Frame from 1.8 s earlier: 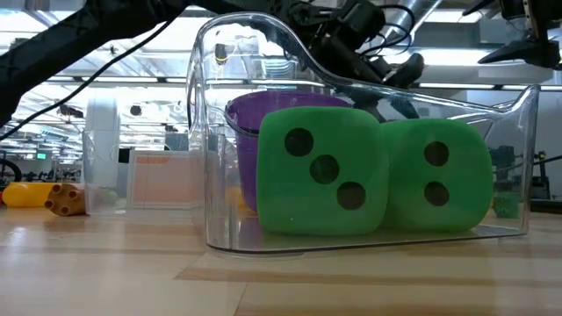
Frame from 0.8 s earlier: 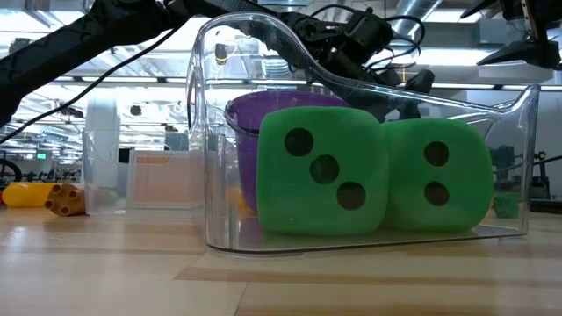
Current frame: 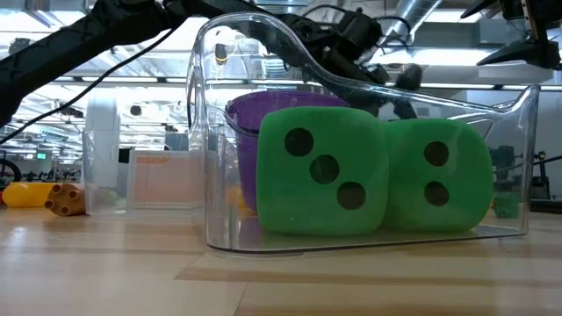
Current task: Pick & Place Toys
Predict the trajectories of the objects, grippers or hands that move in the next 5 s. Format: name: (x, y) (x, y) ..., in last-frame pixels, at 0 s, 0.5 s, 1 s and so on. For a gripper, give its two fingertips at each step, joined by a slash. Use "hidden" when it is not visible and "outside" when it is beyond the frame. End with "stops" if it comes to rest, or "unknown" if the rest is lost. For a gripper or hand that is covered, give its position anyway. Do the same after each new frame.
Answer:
robot's left gripper: (398, 140)/(420, 127) (376, 67)/(393, 55) (279, 52)/(290, 44) (211, 62)/(216, 52) (184, 84)/(185, 76) (137, 122)/(130, 119) (121, 145)/(113, 146) (119, 148)/(110, 148) (103, 181)/(92, 185) (99, 198)/(85, 204) (96, 198)/(89, 201)
robot's right gripper: (463, 19)/(477, 63) (460, 20)/(475, 63) (455, 23)/(472, 62) (454, 30)/(475, 65) stops

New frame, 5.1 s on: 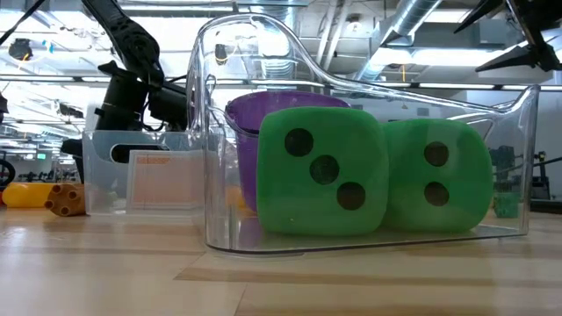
small light-green toy: (105, 197) (121, 181) (154, 123) hidden hidden hidden hidden hidden hidden hidden hidden
brown toy log bundle: (68, 200) (68, 200) (68, 200) (68, 200) (68, 200) (64, 200) (59, 199) (43, 199) (26, 198) (15, 198) (19, 198)
robot's left gripper: (96, 198)/(89, 201) (113, 177)/(110, 179) (156, 129)/(159, 127) (228, 96)/(233, 90) (315, 97)/(322, 90) (334, 140)/(343, 133) (319, 171)/(330, 166) (315, 172)/(328, 166) (317, 171)/(330, 164) (311, 125)/(323, 119) (280, 43)/(288, 37)

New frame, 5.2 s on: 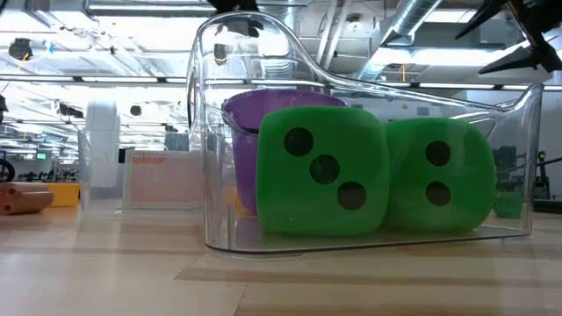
brown toy log bundle: (24, 198) (28, 198) (29, 198) (27, 198) (27, 198) (27, 198) (27, 198) (32, 198) (23, 197) (60, 125) (139, 49)
robot's left gripper: (261, 37)/(269, 31) (240, 34)/(247, 26) (187, 40)/(188, 14) (112, 90)/(85, 60) (78, 147)/(26, 128) (68, 177)/(16, 169) (57, 200)/(3, 200) (54, 204)/(9, 206) (25, 206)/outside (41, 161)/(18, 147) (145, 56)/(132, 28)

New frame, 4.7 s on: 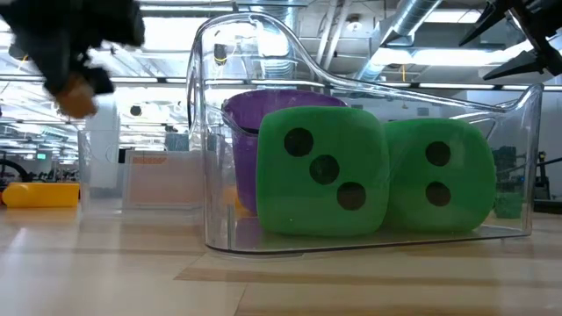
brown toy log bundle: (75, 97) (182, 39) (272, 60) hidden hidden hidden hidden hidden hidden hidden hidden
robot's left gripper: (79, 114)/(62, 91) (200, 53)/(192, 34) (299, 77)/(300, 69) (338, 109)/(340, 107) (335, 154)/(335, 154) (332, 156)/(333, 156) (330, 141)/(334, 140) (325, 121)/(330, 120) (284, 72)/(290, 70) (258, 76)/(266, 74) (258, 78)/(265, 75)

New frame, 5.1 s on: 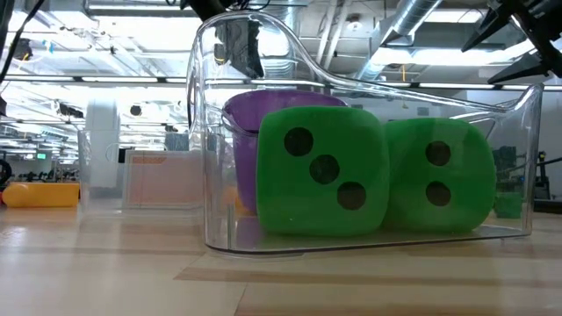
small yellow block: hidden hidden hidden hidden hidden hidden hidden hidden (250, 83) (265, 63) (278, 39)
robot's left gripper: (257, 79)/(264, 77) (231, 133)/(237, 133) (166, 174)/(187, 175) (165, 174)/(187, 174) (165, 185)/(187, 186) (166, 191)/(188, 191) (167, 198)/(185, 199) (177, 195)/(189, 195) (234, 120)/(241, 113) (269, 73)/(273, 61) (292, 28)/(292, 11)
robot's right gripper: (462, 52)/(488, 82) (462, 52)/(488, 82) (463, 54)/(489, 83) (463, 54)/(489, 83) (463, 54)/(489, 83) (463, 54)/(489, 83) (463, 54)/(489, 83) (463, 54)/(489, 83) (463, 54)/(489, 82) (435, 6)/(450, 35) outside/(411, 6)

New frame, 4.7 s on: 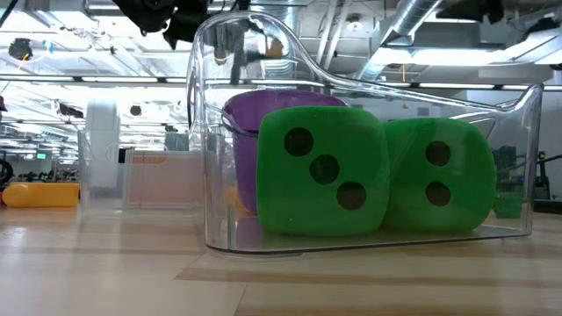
small yellow block: (275, 49) (280, 33) (286, 16) (287, 13) (288, 13) (293, 18) (316, 41) (339, 64) hidden hidden hidden
robot's left gripper: (281, 54)/(283, 41) (293, 25)/(293, 9) (293, 24)/(293, 7) (292, 26)/(292, 9) (293, 23)/(294, 6) (293, 21)/(294, 5) (293, 25)/(293, 4) (275, 17)/outside (261, 23)/outside stops
robot's right gripper: outside/(435, 17) outside/(379, 7) outside/(315, 11) (289, 2)/(298, 18) (281, 3)/(290, 18) (282, 9)/(288, 19) (285, 12)/(289, 19) (320, 51)/(325, 57) (386, 129)/(393, 135) (399, 157)/(409, 165) (406, 164)/(415, 171)

